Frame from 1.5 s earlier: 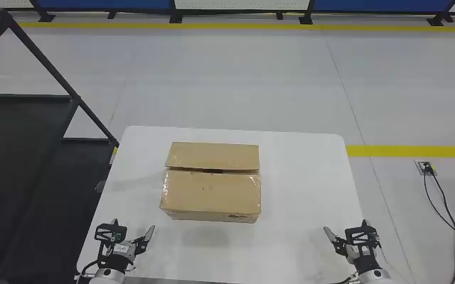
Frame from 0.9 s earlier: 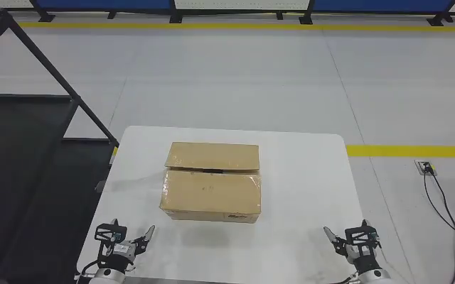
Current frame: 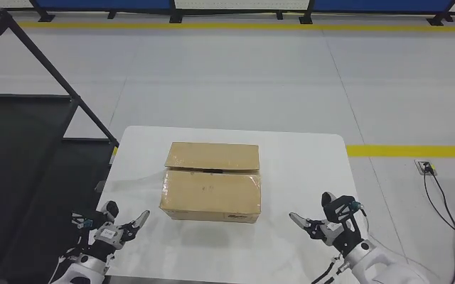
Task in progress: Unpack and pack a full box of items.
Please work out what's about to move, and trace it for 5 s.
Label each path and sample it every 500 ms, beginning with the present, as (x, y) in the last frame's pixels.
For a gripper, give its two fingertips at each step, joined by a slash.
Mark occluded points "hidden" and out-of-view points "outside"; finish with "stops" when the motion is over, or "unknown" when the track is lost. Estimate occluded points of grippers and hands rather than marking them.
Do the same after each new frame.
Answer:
brown cardboard box: (212, 182) (212, 182) (212, 182) (212, 182) (211, 185) (211, 190) (211, 193) (211, 197) (211, 197) (212, 185) (213, 182)
left gripper: (112, 204)/(149, 211) (111, 194)/(144, 197) (109, 184)/(140, 184) (112, 183)/(144, 183) (121, 184)/(153, 188) (130, 187)/(161, 196) (136, 195)/(165, 210) (142, 203)/(170, 224) (142, 206)/(169, 228) stops
right gripper: (290, 214)/(327, 195) (276, 204)/(303, 187) (261, 194)/(279, 180) (253, 188)/(266, 177) (252, 211)/(259, 192) (254, 235)/(256, 211) (251, 205)/(253, 199) (248, 176)/(250, 188) (239, 137)/(241, 160) (238, 111)/(242, 136) (242, 100)/(247, 127)

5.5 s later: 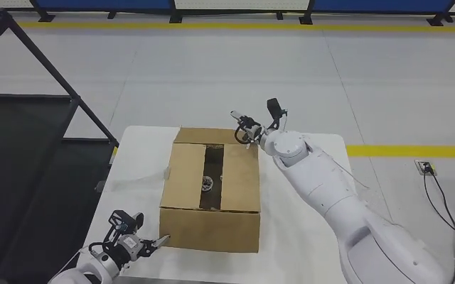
left gripper: (141, 214)/(169, 236) (139, 214)/(169, 236) (117, 208)/(150, 221) (120, 197)/(152, 203) (136, 195)/(168, 200) (105, 203)/(141, 206) (107, 210)/(144, 217) (123, 212)/(160, 227) (113, 211)/(151, 220) (103, 210)/(141, 212) (94, 208)/(135, 207)
right gripper: (231, 112)/(240, 136) (230, 116)/(240, 138) (233, 104)/(240, 129) (229, 109)/(235, 131) (220, 133)/(230, 151) (193, 158)/(211, 169) (186, 161)/(203, 171) (181, 148)/(197, 163) (184, 141)/(196, 157) (187, 135)/(196, 152) (198, 130)/(203, 147)

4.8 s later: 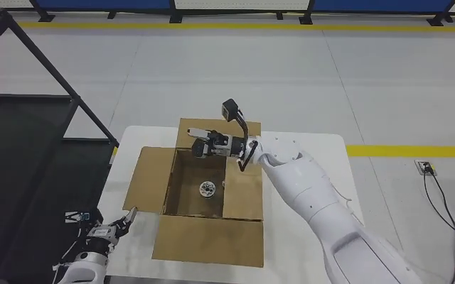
brown cardboard box: (203, 193) (203, 193) (203, 193) (203, 192) (203, 192) (203, 192) (204, 192) (209, 195) (221, 201) (233, 207) (235, 207)
left gripper: (97, 209)/(136, 207) (89, 206)/(134, 207) (81, 202)/(133, 206) (110, 199)/(157, 205) (164, 197)/(198, 202) (219, 195)/(239, 200) (254, 199)/(268, 203) (271, 204)/(286, 208) (281, 204)/(296, 209) (291, 204)/(307, 211) (269, 202)/(295, 217)
right gripper: (188, 131)/(196, 148) (212, 129)/(213, 145) (235, 128)/(230, 142) (263, 134)/(253, 147) (295, 145)/(280, 156) (327, 157)/(306, 166) (371, 166)/(341, 171) (403, 172)/(367, 174) (406, 174)/(369, 176) (409, 175)/(372, 177) (390, 166)/(356, 170)

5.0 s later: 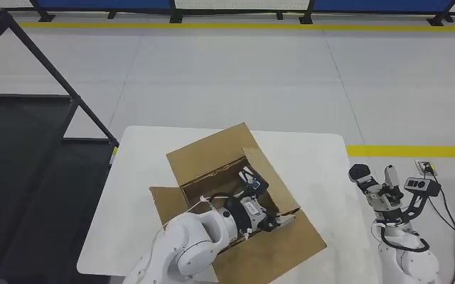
brown cardboard box: (235, 207) (235, 207) (235, 207) (235, 207) (235, 207) (234, 207) (232, 207) (228, 203) (225, 200) stops
left gripper: (269, 202)/(295, 217) (196, 187)/(237, 222) (122, 204)/(155, 224) (135, 217)/(171, 236) (148, 230)/(186, 248) (157, 238)/(198, 255) (149, 223)/(191, 236) (136, 206)/(178, 214) (133, 205)/(174, 212) (121, 246)/(161, 253) (135, 246)/(173, 258)
right gripper: (390, 166)/(356, 170) (365, 149)/(336, 158) (346, 133)/(323, 147) (341, 129)/(320, 144) (337, 125)/(317, 142) (335, 122)/(316, 140) (338, 124)/(318, 142) (341, 129)/(321, 146) (341, 131)/(321, 148) (334, 125)/(315, 143) (339, 129)/(319, 147)

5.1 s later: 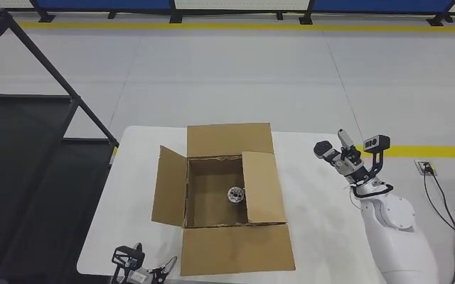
left gripper: (139, 244)/(176, 257) (150, 239)/(184, 248) (138, 229)/(174, 235) (122, 220)/(160, 223) (120, 214)/(158, 219) (123, 217)/(160, 224) (128, 215)/(163, 223) (127, 200)/(161, 208) (125, 192)/(159, 200) (120, 200)/(156, 211) (91, 213)/(141, 218)
right gripper: (341, 130)/(321, 148) (346, 133)/(324, 151) (348, 134)/(326, 151) (350, 134)/(327, 151) (353, 135)/(329, 152) (353, 136)/(330, 153) (355, 137)/(331, 154) (359, 141)/(334, 157) (362, 145)/(337, 159) (360, 143)/(336, 158) (355, 136)/(331, 152)

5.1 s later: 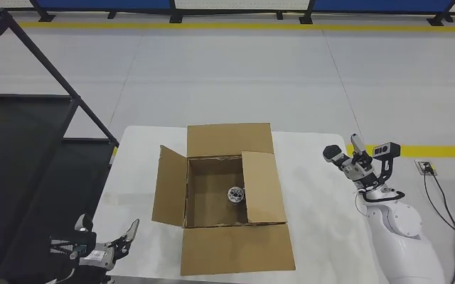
left gripper: (85, 216)/(138, 219) (159, 204)/(191, 218) (203, 215)/(211, 217) (221, 205)/(239, 208) (236, 197)/(261, 202) (256, 192)/(282, 202) (267, 187)/(300, 203) (272, 186)/(304, 201) (276, 187)/(308, 203) (286, 196)/(316, 211) (296, 205)/(324, 219)
right gripper: (354, 134)/(330, 151) (353, 143)/(329, 159) (350, 143)/(328, 160) (369, 145)/(341, 161) (381, 145)/(351, 161) (392, 145)/(358, 160) (427, 150)/(382, 161) (435, 152)/(389, 163) (436, 153)/(389, 164) (438, 157)/(391, 168) (441, 162)/(393, 171)

